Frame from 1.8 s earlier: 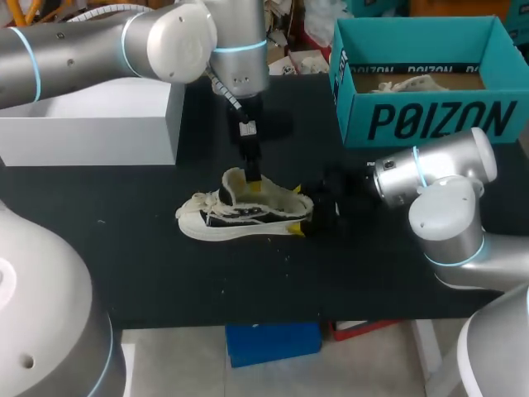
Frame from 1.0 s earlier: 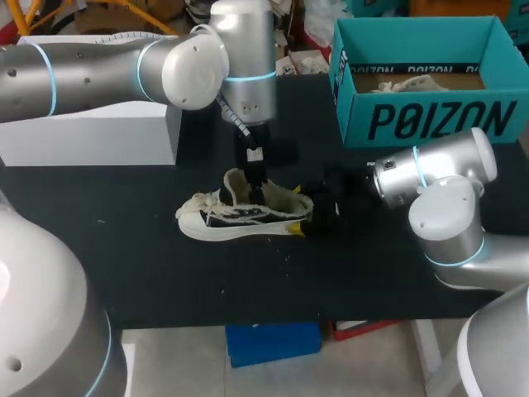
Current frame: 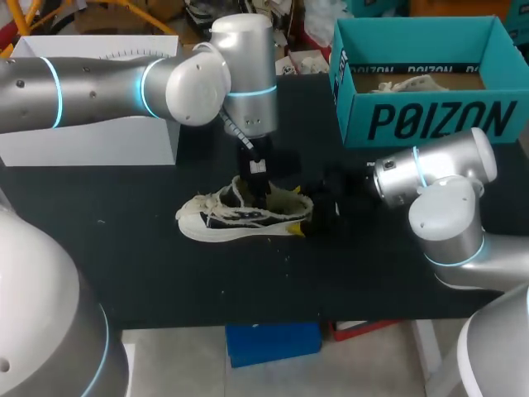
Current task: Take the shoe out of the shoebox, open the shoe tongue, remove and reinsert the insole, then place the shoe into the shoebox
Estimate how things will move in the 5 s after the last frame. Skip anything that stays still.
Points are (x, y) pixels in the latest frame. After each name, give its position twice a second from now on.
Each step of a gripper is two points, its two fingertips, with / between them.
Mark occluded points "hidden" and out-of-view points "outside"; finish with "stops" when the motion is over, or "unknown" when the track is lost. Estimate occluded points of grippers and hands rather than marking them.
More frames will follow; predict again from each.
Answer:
blue and white insole: hidden hidden hidden hidden hidden hidden hidden hidden (250, 204) (253, 203) (264, 203)
robot's left gripper: (264, 228)/(264, 228) (265, 226)/(265, 230) (262, 221)/(264, 231) (258, 220)/(260, 231) (255, 219)/(256, 229) (253, 217)/(254, 225) (252, 220)/(253, 221) (250, 211)/(251, 213) (247, 203)/(248, 204) (254, 202)/(254, 204) (271, 204)/(271, 206)

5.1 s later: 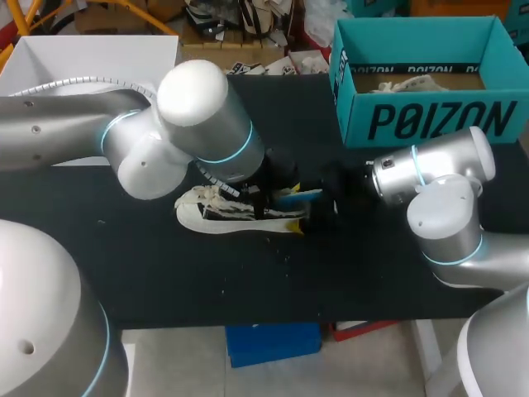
blue and white insole: (266, 203) (269, 207) (269, 208) (270, 208) (271, 205) (277, 194) (283, 181) (285, 176) (289, 158) (297, 128) (305, 97)
robot's left gripper: (272, 205)/(273, 207) (277, 197)/(279, 221) (288, 197)/(288, 215) (291, 206)/(291, 209) (284, 211)/(284, 214) (300, 185)/(300, 186) (295, 169)/(295, 171) (295, 169)/(295, 170) (298, 137)/(298, 138) (303, 95)/(303, 95) (305, 62)/(304, 63)

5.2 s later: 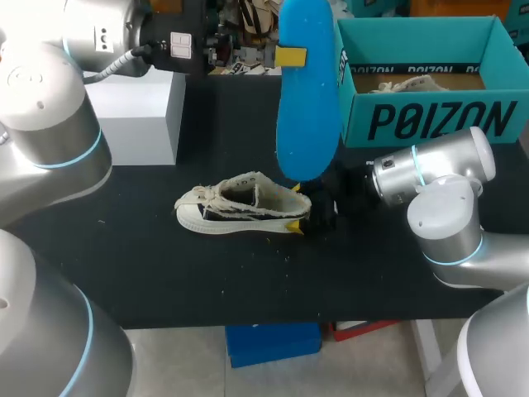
robot's right gripper: (285, 227)/(286, 201) (290, 232)/(291, 202) (299, 229)/(298, 200) (294, 224)/(295, 195) (294, 224)/(296, 193) (292, 220)/(294, 190) (286, 218)/(287, 187) (286, 218)/(284, 186) (286, 220)/(283, 187) (287, 224)/(285, 191) (289, 231)/(289, 198)

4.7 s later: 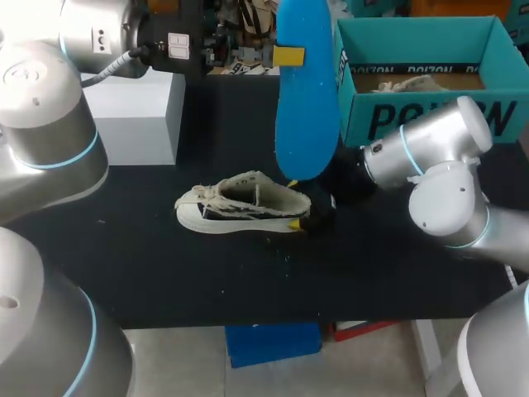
robot's right gripper: (287, 227)/(287, 194) (289, 232)/(290, 200) (290, 235)/(291, 203) (300, 216)/(300, 184) (300, 202)/(299, 170) (285, 185)/(283, 153) (270, 179)/(268, 160) (266, 183)/(264, 166) (276, 179)/(275, 161) (266, 180)/(265, 161) (257, 184)/(256, 168)

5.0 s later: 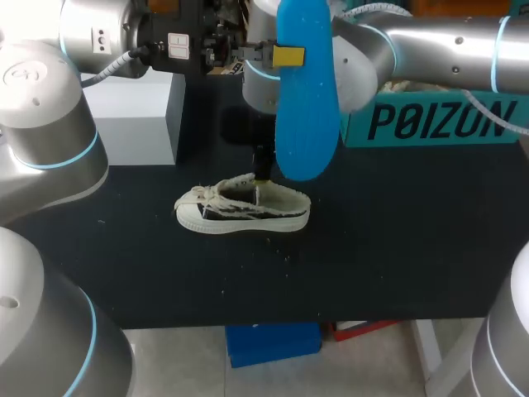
black and white canvas sneaker: (242, 207) (242, 207) (242, 206) (241, 199) (239, 187) (244, 182) (250, 177) (256, 172) (251, 185) stops
robot's right gripper: (257, 184)/(256, 168) (259, 192)/(259, 179) (254, 200)/(254, 193) (250, 195)/(250, 195) (246, 184)/(246, 183) (270, 157)/(270, 157) (273, 159)/(274, 158) (272, 170)/(273, 170) (270, 186)/(270, 186) (272, 192)/(272, 192) (252, 175)/(280, 178)

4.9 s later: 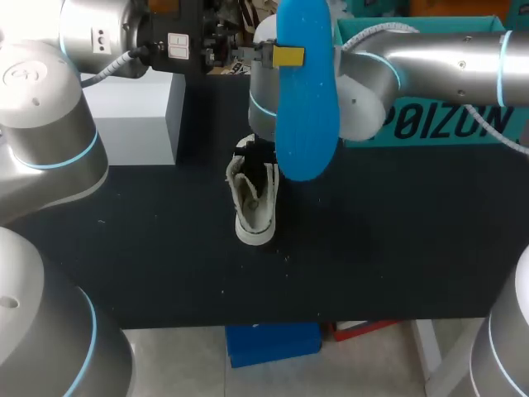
blue and white insole: (307, 84) (307, 84) (307, 84) (307, 84) (307, 84) (308, 86) (311, 91) (313, 96) (298, 127) (283, 159) (261, 190)
robot's left gripper: (304, 55)/(303, 55) (304, 55)/(303, 55) (304, 55)/(303, 55) (304, 55)/(303, 55) (304, 55)/(303, 55) (304, 55)/(303, 55) (304, 55)/(303, 55) (312, 81)/(311, 83) (307, 97)/(307, 100) (294, 155)/(293, 159) (255, 208)/(255, 211)
robot's right gripper: (255, 180)/(277, 182) (254, 159)/(292, 166) (262, 159)/(296, 170) (268, 144)/(295, 161) (273, 143)/(292, 164) (284, 137)/(297, 161) (291, 131)/(300, 157) stops

